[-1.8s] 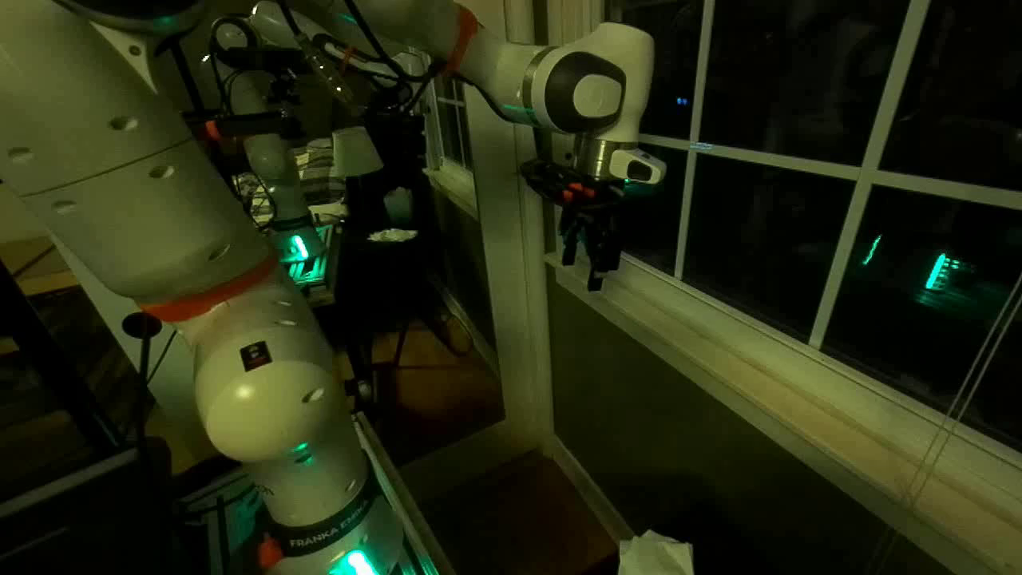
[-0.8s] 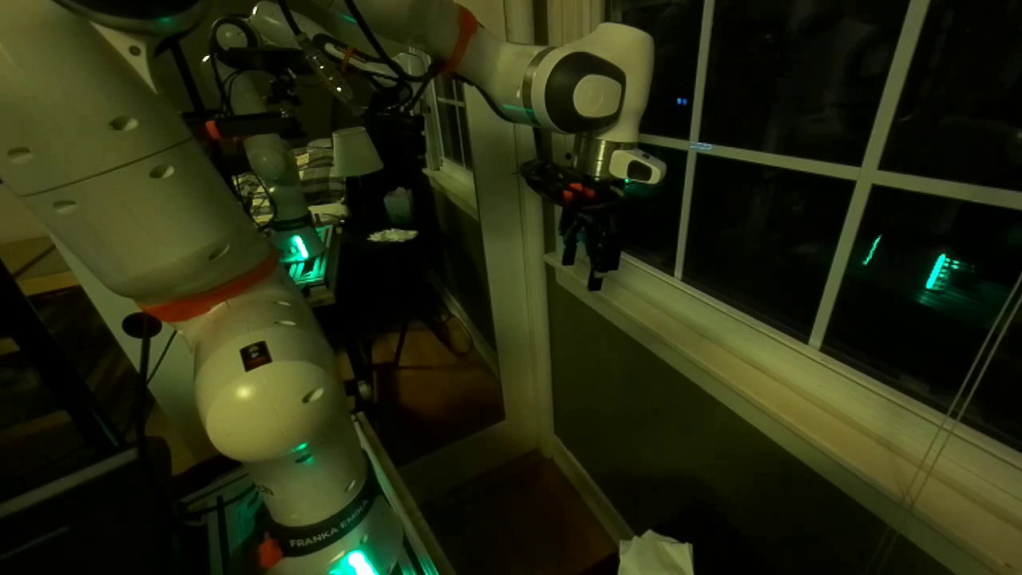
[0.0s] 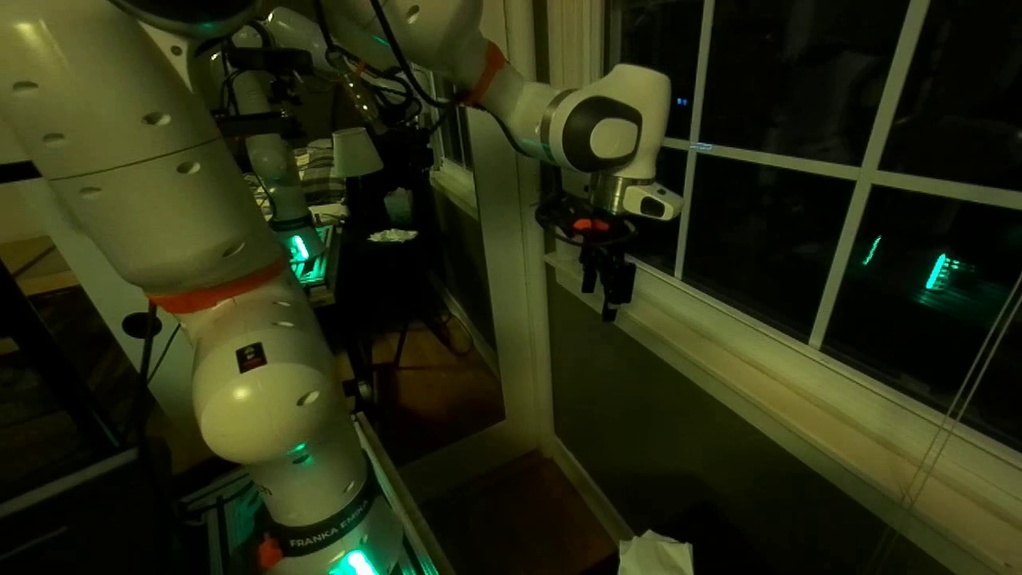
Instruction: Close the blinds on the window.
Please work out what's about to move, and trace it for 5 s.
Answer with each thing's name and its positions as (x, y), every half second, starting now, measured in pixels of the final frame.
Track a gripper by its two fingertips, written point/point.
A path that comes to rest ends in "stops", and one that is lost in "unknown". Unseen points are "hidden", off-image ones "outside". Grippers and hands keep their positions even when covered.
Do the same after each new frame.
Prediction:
white pull cord: (953, 415) (953, 415) (953, 415) (953, 415) (953, 415) (953, 415) (953, 415) (952, 415) (949, 415) (898, 367) (831, 311)
gripper: (608, 317)/(587, 292) (630, 395)/(612, 366) (717, 441)/(699, 405) (783, 447)/(761, 407) (839, 441)/(806, 399) (938, 488)/(896, 436) (978, 493)/(953, 464) (959, 489)/(940, 466) (946, 485)/(935, 472) (919, 481)/(919, 480) (801, 399)/(800, 398)

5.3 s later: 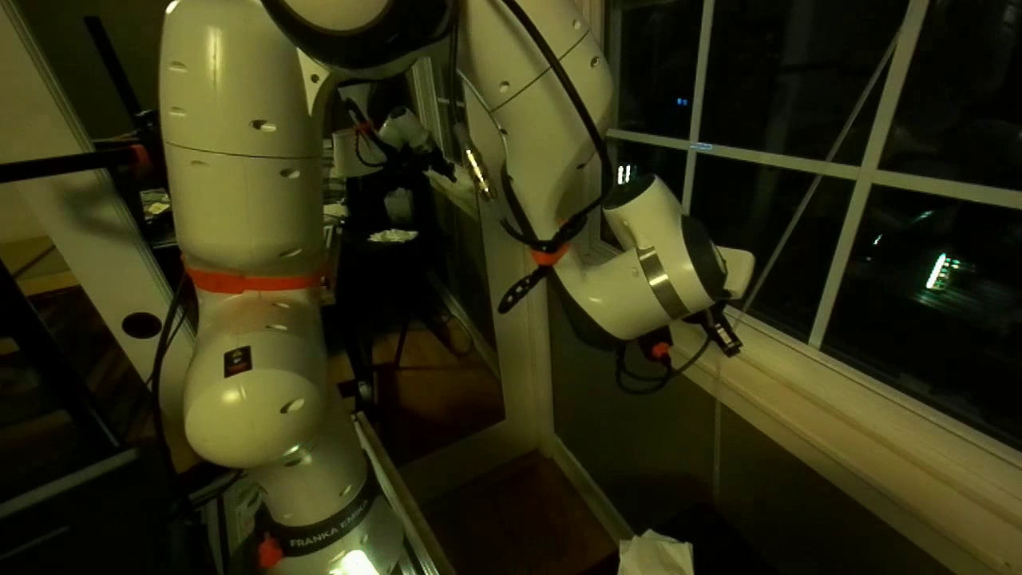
white window blinds: hidden hidden hidden hidden hidden hidden hidden (797, 30) (795, 76) (795, 102) (795, 125)
white pull cord: (765, 276) (673, 240) (623, 218) (602, 198) (585, 187) (576, 199) (586, 218) (629, 250) (701, 261) (795, 254) (873, 253)
gripper: (733, 353)/(733, 352) (639, 295)/(639, 294) (596, 284)/(595, 283) (573, 242)/(572, 242) (582, 189)/(581, 188) (580, 149)/(580, 149) (598, 94)/(597, 93) (660, 13)/(659, 12) outside outside outside

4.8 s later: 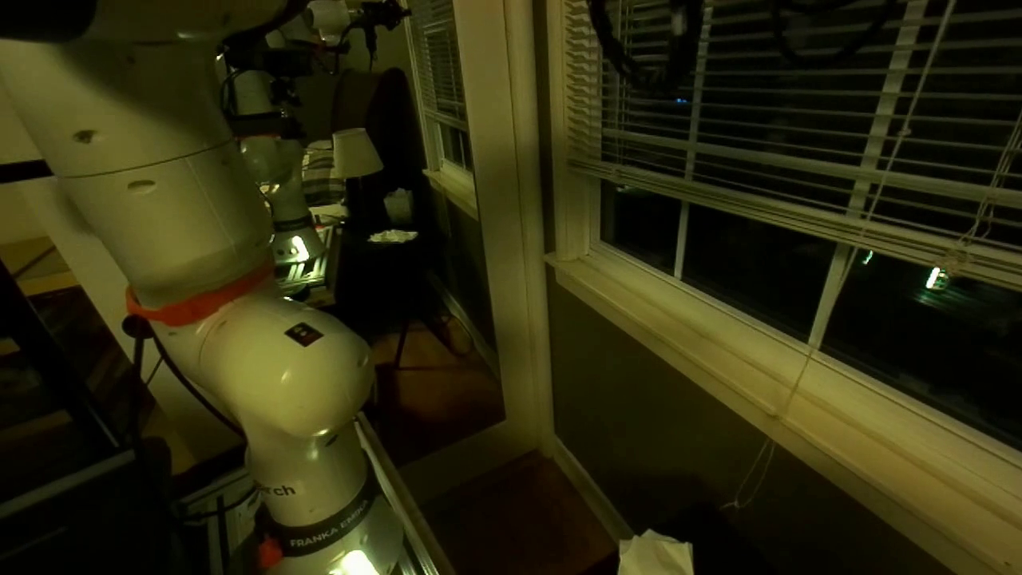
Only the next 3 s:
white window blinds: (795, 115) (795, 140) (795, 165) (795, 189) stops
white pull cord: (859, 252) (895, 253) (930, 255) (963, 256) (962, 264) (968, 275) (977, 284)
gripper: outside outside outside outside outside (910, 225)/(868, 170) (828, 264)/(792, 216)

